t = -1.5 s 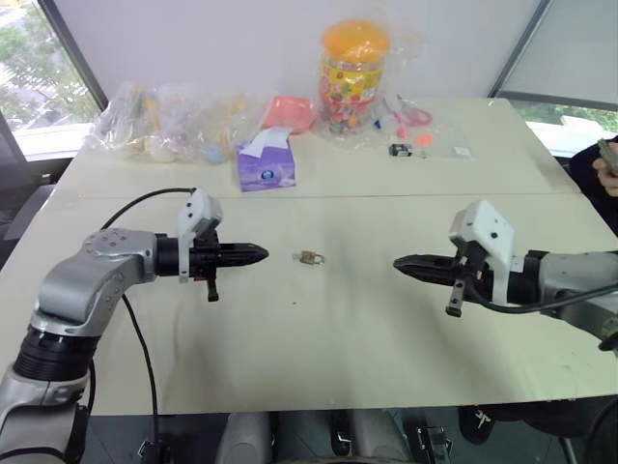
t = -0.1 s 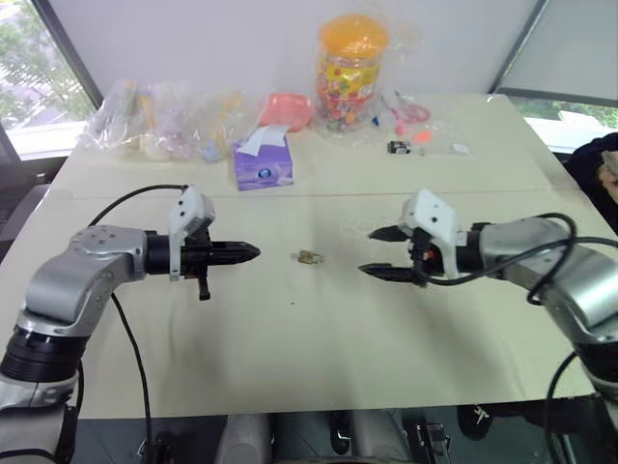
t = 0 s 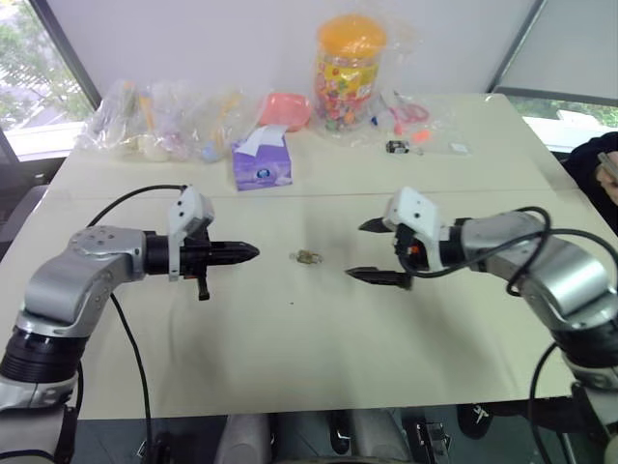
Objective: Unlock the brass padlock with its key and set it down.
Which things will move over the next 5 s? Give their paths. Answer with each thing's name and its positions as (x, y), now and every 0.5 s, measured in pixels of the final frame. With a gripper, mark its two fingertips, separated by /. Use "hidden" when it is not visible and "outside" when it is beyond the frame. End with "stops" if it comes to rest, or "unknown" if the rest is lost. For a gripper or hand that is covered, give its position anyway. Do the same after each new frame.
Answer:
brass padlock: (310, 257) (308, 257) (306, 257) (303, 255) (332, 189) (332, 182) (327, 192) (328, 192) (328, 193) (328, 198) (327, 201)
small metal key: (295, 256) (294, 256) (293, 256) (291, 254) (315, 191) (314, 185) (309, 193) (310, 194) (310, 195) (311, 199) (309, 201)
left gripper: (260, 251)/(260, 253) (257, 255)/(257, 257) (255, 258)/(255, 260) (255, 259)/(255, 261) (295, 213)/(295, 216) (299, 195)/(307, 213) (311, 183)/(319, 200) (310, 195)/(311, 198) (313, 196)/(313, 198) stops
right gripper: (357, 228)/(345, 272) (333, 236)/(322, 271) (308, 244)/(299, 271) (302, 252)/(300, 260) (331, 180)/(330, 196) (331, 173)/(331, 192) (325, 182)/(326, 201) (326, 180)/(327, 199) (326, 182)/(327, 201) (326, 187)/(327, 206) (325, 189)/(326, 208)

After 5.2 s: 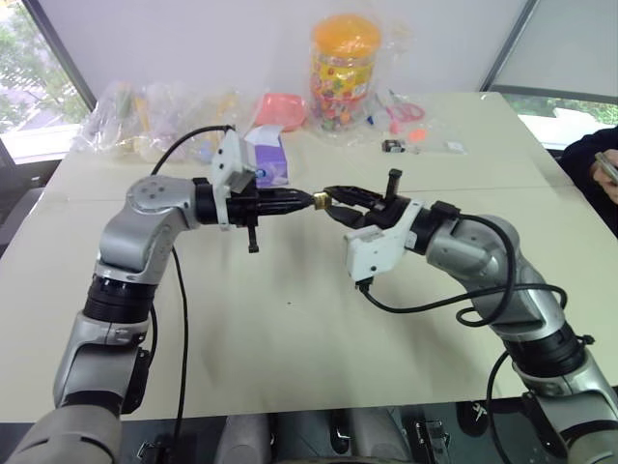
brass padlock: (326, 201) (325, 201) (324, 197) (324, 186) (323, 188) (323, 192) (321, 194) (318, 196) (318, 195) (318, 197) (318, 200)
small metal key: (308, 201) (305, 201) (303, 197) (303, 188) (302, 186) hidden hidden hidden hidden hidden hidden
left gripper: (315, 199)/(315, 202) (312, 199)/(312, 202) (309, 194)/(311, 200) (306, 183)/(314, 195) (311, 179)/(320, 192) (318, 184)/(323, 190) (315, 186)/(321, 192) stops
right gripper: (324, 189)/(325, 209) (321, 190)/(321, 209) (319, 186)/(318, 206) (320, 175)/(318, 195) (319, 176)/(318, 197) (317, 181)/(316, 201) (319, 181)/(319, 195) (322, 180)/(323, 187) (321, 192)/(323, 195) (330, 199)/(332, 202) (339, 207)/(340, 209)

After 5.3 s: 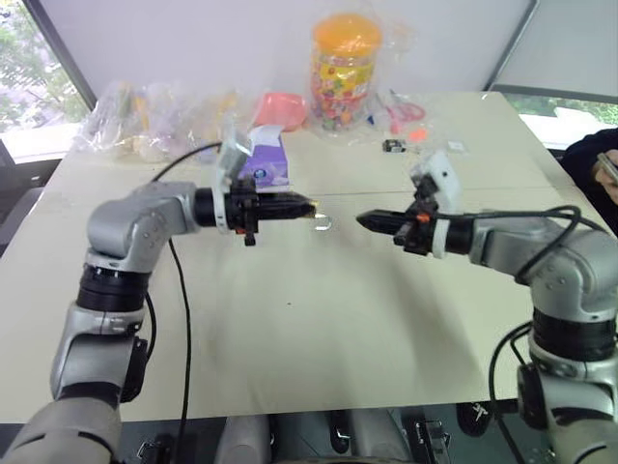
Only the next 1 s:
brass padlock: (315, 214) (324, 260) (319, 268)
left gripper: (312, 203)/(317, 208) (324, 251)/(327, 254) (302, 249)/(315, 264)
right gripper: (356, 218)/(357, 220) (389, 248)/(389, 250) (393, 268)/(394, 270)

